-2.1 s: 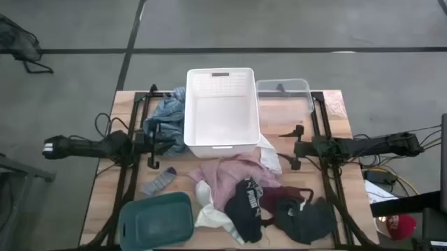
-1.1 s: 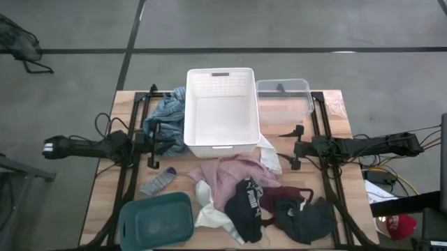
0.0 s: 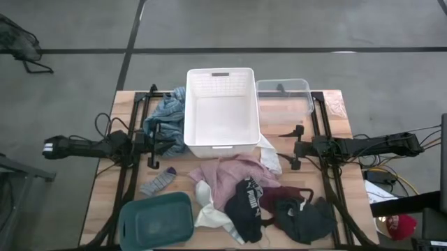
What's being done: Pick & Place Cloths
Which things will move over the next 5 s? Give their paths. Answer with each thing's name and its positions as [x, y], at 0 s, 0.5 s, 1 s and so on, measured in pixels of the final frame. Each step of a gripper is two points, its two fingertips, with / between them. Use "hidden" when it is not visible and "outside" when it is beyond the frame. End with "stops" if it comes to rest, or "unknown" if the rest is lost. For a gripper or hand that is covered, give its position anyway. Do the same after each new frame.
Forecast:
robot's right gripper: [276, 153]/[278, 137] [276, 153]/[278, 137] [276, 153]/[278, 137] [276, 153]/[278, 137] [275, 149]/[277, 133] [285, 129]/[280, 128] [287, 121]/[282, 124] [290, 124]/[282, 125] [278, 149]/[281, 145] [267, 165]/[274, 156] [258, 176]/[265, 167]

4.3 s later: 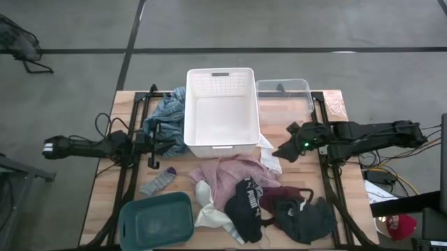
pink towel: [232, 177] [232, 177] [232, 177] [231, 177] [230, 172] [230, 161] [220, 119] [220, 98] [225, 112] [225, 120] [226, 121]
robot's right gripper: [271, 156]/[277, 150] [259, 174]/[265, 164] [253, 178]/[258, 171] [253, 179]/[253, 179] [248, 166]/[248, 166] [245, 147]/[245, 146] [243, 89]/[243, 88] [217, 77]/[217, 76] [223, 104]/[224, 103] [226, 116]/[228, 112] [247, 121]/[250, 113]

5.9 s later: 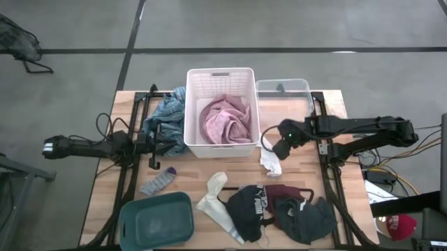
plain white sock: [269, 155] [269, 155] [269, 155] [268, 157] [268, 159] [267, 152] [275, 122] [287, 96] [291, 92] [286, 105] [284, 112]
robot's left gripper: [179, 143]/[179, 145] [179, 143]/[179, 145] [179, 143]/[179, 145] [179, 143]/[179, 145] [179, 143]/[179, 145] [179, 143]/[179, 145] [179, 143]/[179, 145] [179, 143]/[179, 145] [179, 143]/[179, 145] [179, 143]/[179, 145] [177, 134]/[177, 136]
robot's right gripper: [276, 149]/[281, 144] [273, 157]/[279, 153] [273, 158]/[277, 156] [274, 157]/[275, 157] [269, 155]/[269, 155] [268, 147]/[268, 147] [281, 113]/[281, 113] [297, 82]/[297, 82] [293, 83]/[293, 83] [286, 86]/[294, 84] [282, 89]/[292, 87]

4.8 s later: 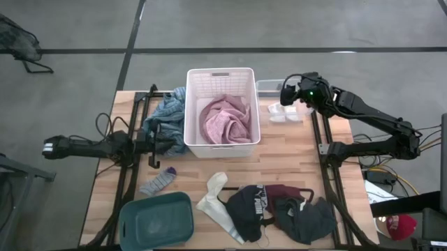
black Puma underwear: [247, 211] [247, 211] [247, 211] [247, 211] [247, 211] [247, 211] [247, 211] [247, 211] [247, 210] [228, 211] [205, 211]
robot's left gripper: [179, 141]/[179, 143] [158, 116]/[157, 117] [164, 96]/[163, 97] [219, 115]/[219, 116] [238, 136]/[239, 140] [242, 170]/[244, 179] [241, 200]/[242, 209] [242, 202]/[243, 210] [241, 197]/[243, 202] [248, 196]/[248, 196] [215, 193]/[215, 193]
robot's right gripper: [285, 87]/[295, 85] [280, 91]/[289, 89] [280, 92]/[287, 91] [276, 97]/[276, 96] [273, 110]/[273, 110] [273, 119]/[273, 119] [276, 131]/[276, 131] [278, 129]/[278, 129] stops

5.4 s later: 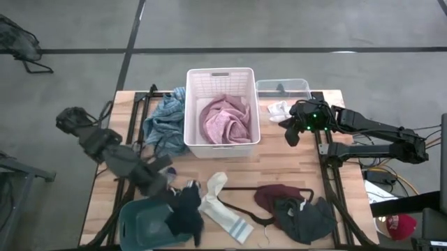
black Puma underwear: [186, 212] [180, 215] [175, 219] [170, 222] stops
robot's left gripper: [178, 206]/[178, 206] [137, 206]/[137, 206] [160, 200]/[160, 201] [185, 169]/[191, 173] [168, 129]/[170, 132] [151, 104]/[153, 105] [153, 104]/[155, 103] [157, 107]/[158, 106] [163, 109]/[167, 110] [160, 108]/[164, 111] [162, 102]/[166, 105]
robot's right gripper: [278, 125]/[278, 125] [277, 122]/[277, 122] [276, 120]/[276, 119] [274, 121]/[274, 121] [291, 111]/[291, 111] [296, 110]/[296, 110] [293, 111]/[293, 111] stops

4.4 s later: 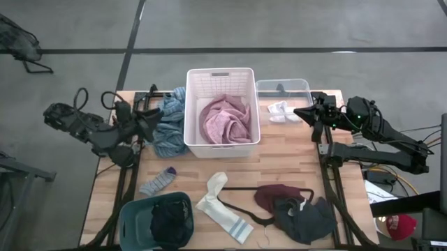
blue towel: [167, 124] [167, 124] [167, 124] [167, 124] [167, 124] [167, 124] [167, 124] [166, 124] [164, 121] [150, 71] [149, 59]
robot's left gripper: [160, 108]/[164, 111] [162, 102]/[166, 105] [162, 102]/[166, 106] [152, 107]/[157, 109] [152, 114]/[162, 117] [151, 106]/[162, 110] [155, 116]/[165, 121] [161, 124]/[163, 125] [154, 110]/[154, 110] [130, 54]/[131, 54] [142, 12]/[142, 12]
robot's right gripper: [292, 111]/[292, 111] [292, 109]/[292, 109] [296, 95]/[296, 95] [286, 97]/[286, 97] [277, 100]/[277, 100] [281, 98]/[281, 98] [280, 99]/[280, 99] [280, 98]/[280, 98] [278, 99]/[278, 99] [276, 99]/[276, 99] [275, 99]/[275, 99]

